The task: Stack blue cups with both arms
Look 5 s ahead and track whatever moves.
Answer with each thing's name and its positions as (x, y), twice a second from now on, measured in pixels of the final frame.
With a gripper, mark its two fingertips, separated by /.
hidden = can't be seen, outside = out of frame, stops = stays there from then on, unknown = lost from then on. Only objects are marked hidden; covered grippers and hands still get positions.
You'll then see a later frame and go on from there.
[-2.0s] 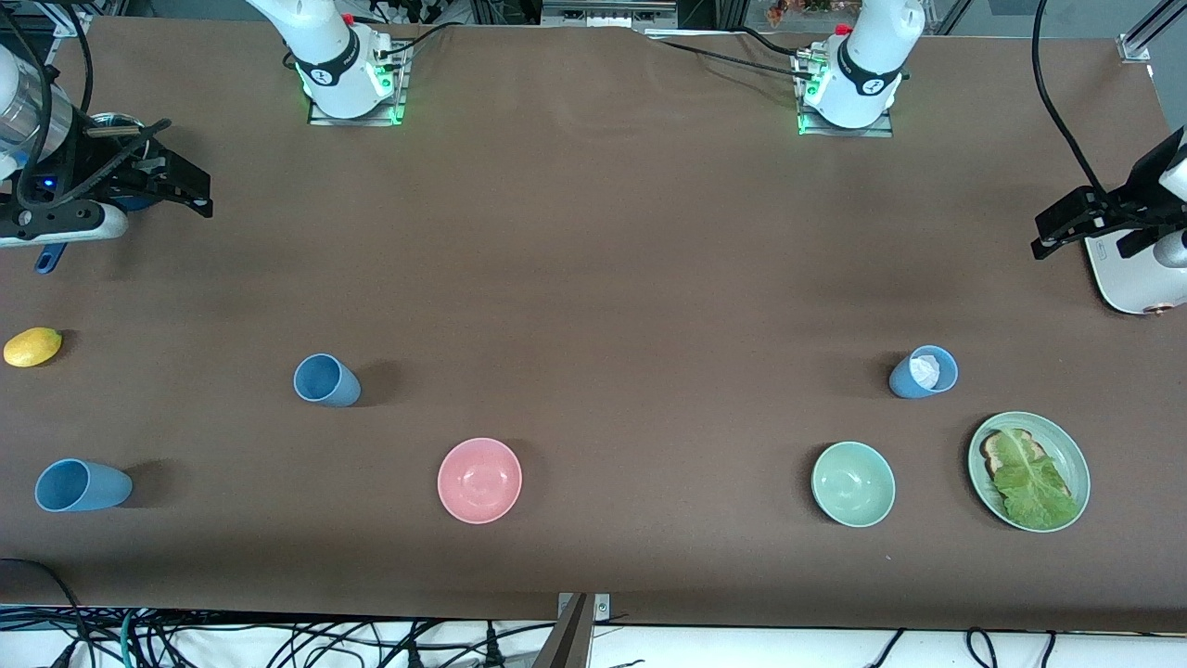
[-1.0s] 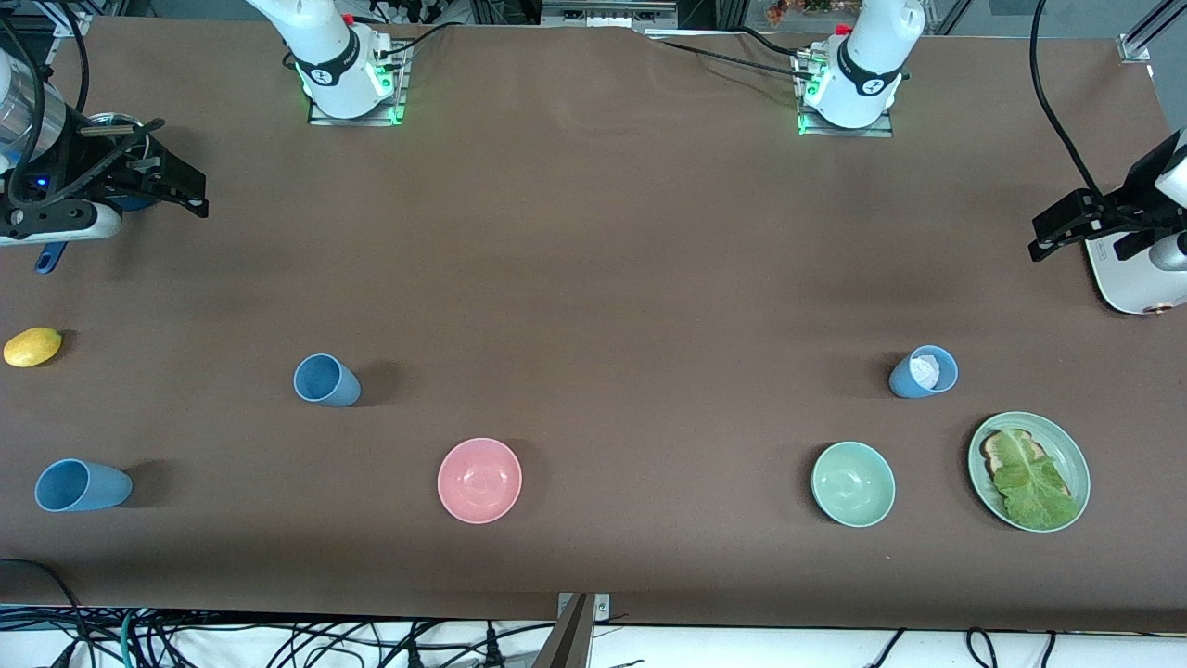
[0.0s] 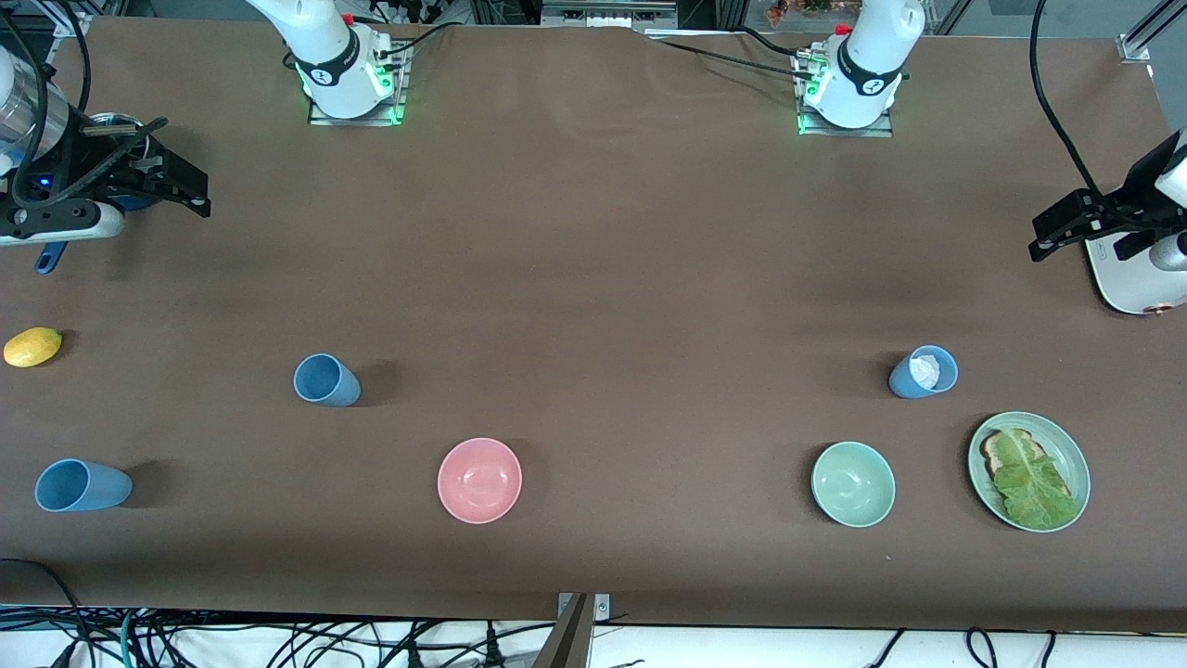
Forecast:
robot's left gripper: (1034, 253)/(1113, 252) (1034, 253)/(1113, 252) (1034, 253)/(1113, 252) (1034, 256)/(1113, 255) (1023, 287)/(1099, 286) (996, 336)/(1068, 335) (963, 366)/(1027, 365) (940, 370)/(1000, 369) (946, 368)/(1004, 371) (944, 373)/(1000, 377) (944, 376)/(1000, 381)
robot's right gripper: (126, 217)/(204, 211) (126, 216)/(205, 210) (126, 216)/(205, 209) (126, 215)/(205, 209) (127, 215)/(206, 209) (128, 216)/(207, 209) (154, 257)/(228, 250) (184, 302)/(253, 295) (210, 338)/(274, 328) (250, 351)/(289, 344) (271, 365)/(299, 360)

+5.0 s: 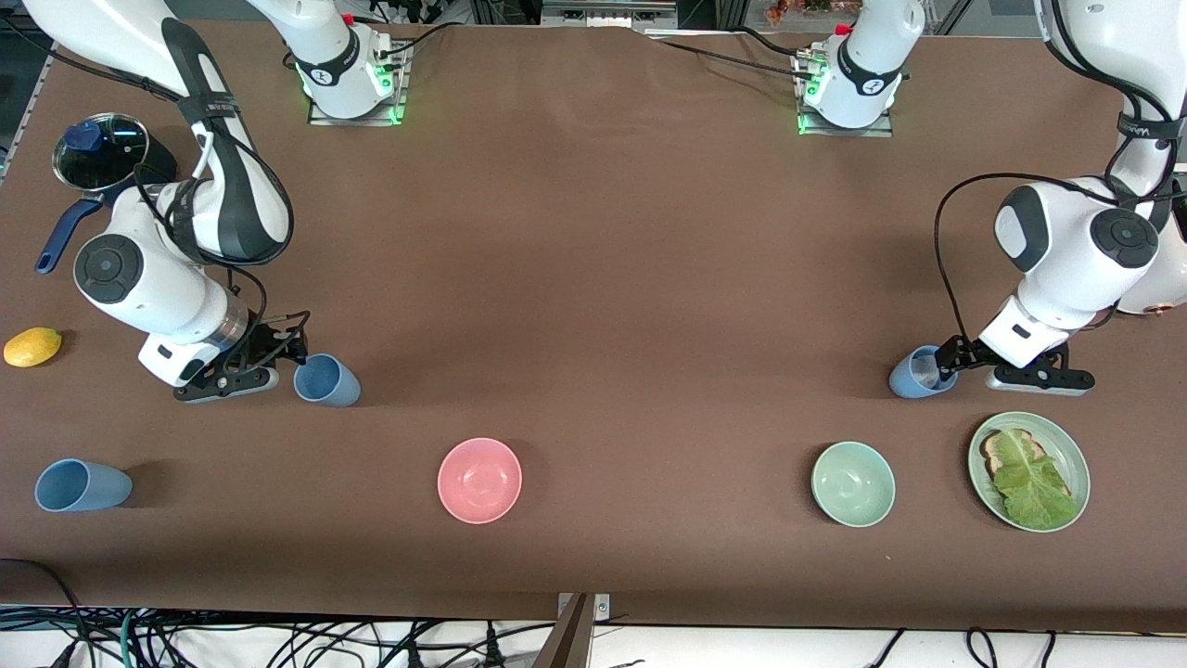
robot's left gripper: (944, 376)/(1000, 381) (936, 382)/(990, 386) (927, 387)/(979, 391) (917, 374)/(968, 379) (923, 373)/(975, 377) (920, 360)/(970, 363) (912, 351)/(960, 352) (921, 356)/(971, 358) (928, 362)/(978, 364) (921, 361)/(969, 363) (928, 365)/(955, 366)
robot's right gripper: (270, 365)/(299, 360) (273, 369)/(301, 364) (275, 373)/(302, 368) (286, 376)/(304, 373) stops

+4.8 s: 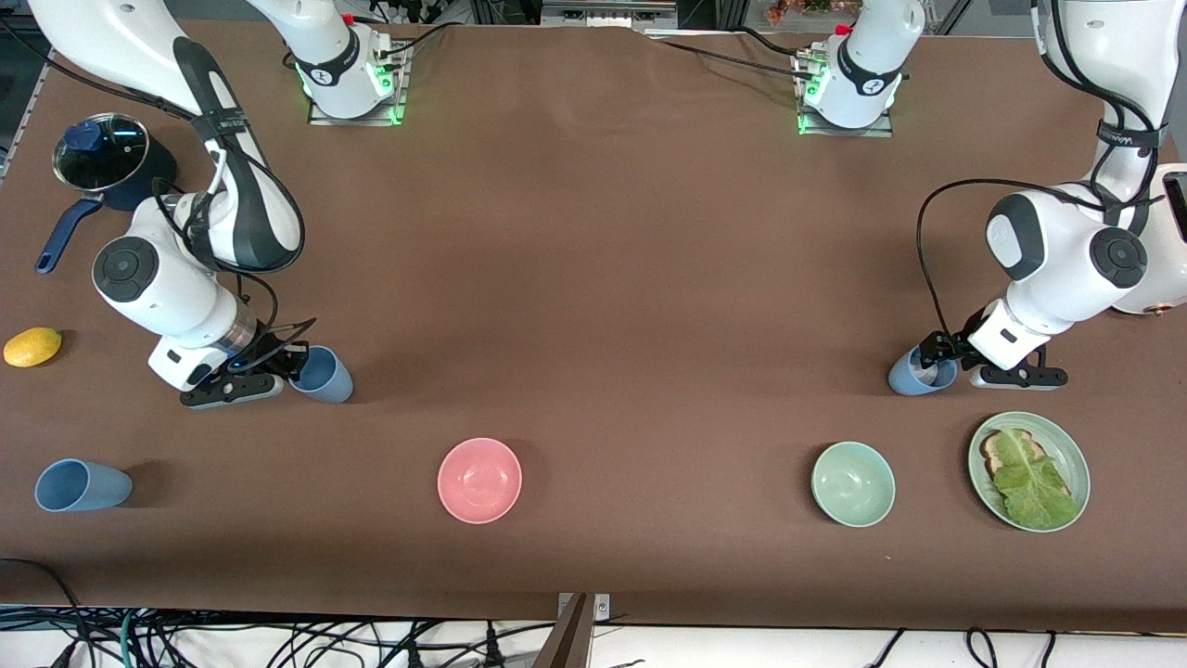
empty blue cup: (319, 375) (319, 375) (319, 374) (311, 360) (294, 335) (285, 299) (325, 279) (368, 288) (412, 296) (453, 304) (469, 297)
blue cup with white contents: (922, 369) (920, 368) (921, 377) (880, 373) (818, 360) (724, 333) (652, 314) (641, 319) (630, 324) (619, 328) (621, 327)
robot's left gripper: (924, 364)/(963, 365) (939, 366)/(942, 366) (944, 376)/(947, 377) (926, 381)/(929, 381) (840, 357)/(842, 357) (745, 325)/(748, 324) (662, 301)/(665, 300) (640, 303)/(642, 302) (634, 308)/(636, 307) (634, 317)/(639, 314) (619, 329)/(651, 312)
robot's right gripper: (290, 377)/(292, 377) (290, 377)/(292, 376) (289, 376)/(292, 376) (278, 368)/(281, 368) (261, 343)/(265, 342) (234, 301)/(237, 300) (295, 283)/(299, 282) (359, 298)/(363, 297) (404, 311)/(407, 311) (420, 309)/(423, 309) (435, 303)/(438, 303)

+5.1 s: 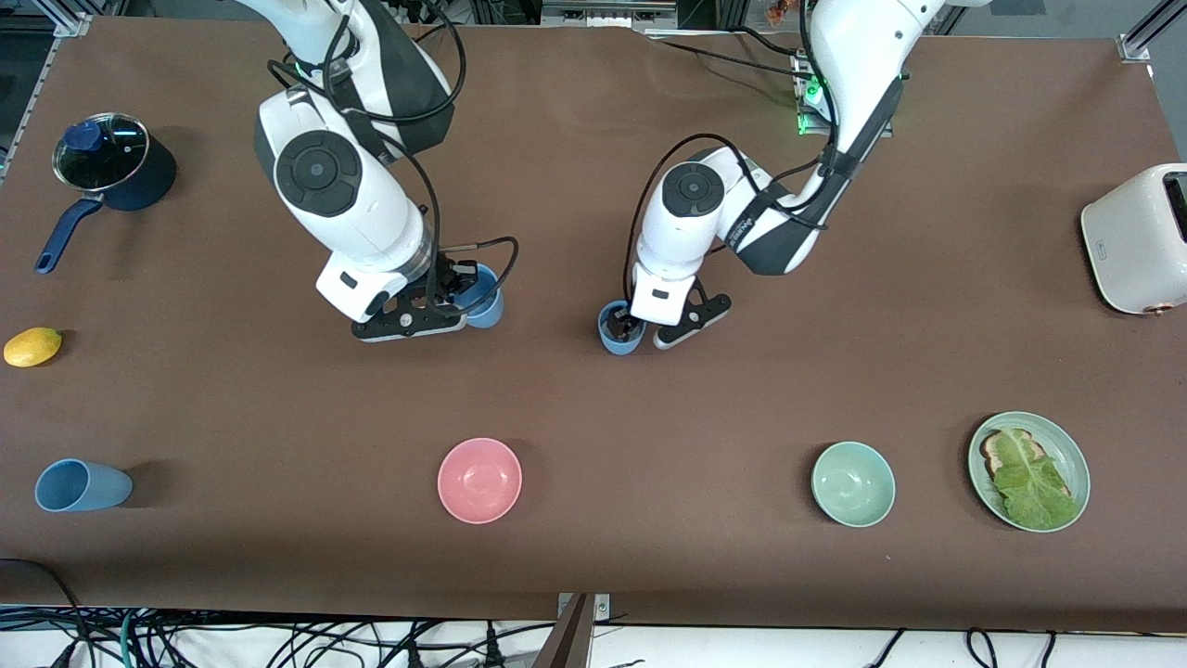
empty blue cup: (475, 295) (510, 281) (566, 285) (612, 295) (621, 304) (623, 308) (623, 313) stops
robot's left gripper: (623, 335)/(659, 315) (701, 351)/(741, 331) (818, 353)/(868, 340) (930, 354)/(992, 352) (1001, 330)/(1075, 335) (1013, 321)/(1089, 326) (997, 307)/(1071, 312) (986, 294)/(1060, 300) (1005, 286)/(1083, 291) (1022, 274)/(1103, 279) (1028, 264)/(1109, 270)
robot's right gripper: (443, 299)/(446, 299) (475, 282)/(478, 282) (536, 274)/(539, 274) (580, 289)/(583, 289) (591, 293)/(594, 293) (592, 295)/(595, 296) (593, 303)/(596, 303) (578, 305)/(602, 309) (524, 302)/(582, 310) (373, 264)/(441, 263) (230, 230)/(302, 226)

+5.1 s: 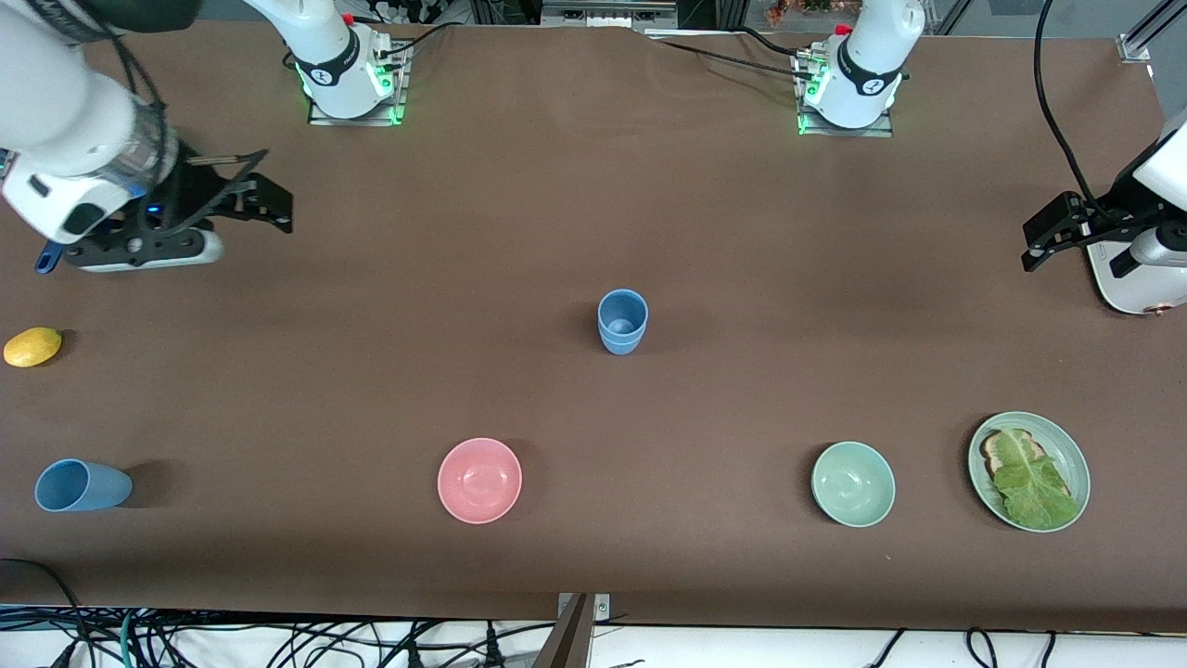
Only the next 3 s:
robot's left gripper: (1028, 264)/(1109, 270) (1038, 256)/(1122, 262) (1043, 257)/(1127, 262) (1047, 257)/(1131, 261) stops
robot's right gripper: (214, 233)/(286, 228) (150, 243)/(222, 237) (139, 244)/(210, 238) (137, 246)/(209, 240) (134, 270)/(206, 264) (120, 274)/(195, 269) (122, 274)/(197, 269)

